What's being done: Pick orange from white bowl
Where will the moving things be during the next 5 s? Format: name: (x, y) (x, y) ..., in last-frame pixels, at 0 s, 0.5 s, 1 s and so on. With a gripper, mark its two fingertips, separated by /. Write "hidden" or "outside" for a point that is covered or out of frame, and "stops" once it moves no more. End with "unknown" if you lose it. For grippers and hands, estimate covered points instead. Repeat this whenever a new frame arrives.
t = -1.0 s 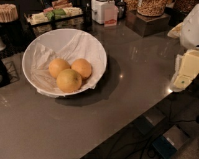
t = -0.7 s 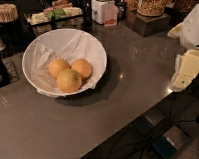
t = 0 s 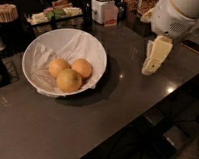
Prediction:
robot gripper: (145, 73)/(141, 20) (129, 71)/(122, 19) (113, 69)/(102, 19) (100, 68)/(86, 19) (95, 68)/(78, 20) (93, 71)/(78, 27) (91, 74)/(77, 34) (90, 75)/(78, 42) (92, 78)/(80, 46) (94, 76)/(81, 47) (95, 75)/(81, 45)

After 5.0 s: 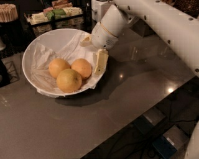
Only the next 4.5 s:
orange: (81, 69) (81, 69) (81, 69) (81, 69) (81, 69) (81, 69) (81, 69) (83, 66) (87, 61) (89, 53)
robot gripper: (95, 75)/(81, 45) (94, 76)/(80, 47) (87, 80)/(76, 53) (86, 83)/(75, 57) (85, 83)/(74, 59) (84, 82)/(75, 60) (84, 82)/(75, 61) (86, 79)/(77, 59) (89, 74)/(80, 53) (92, 66)/(81, 43)

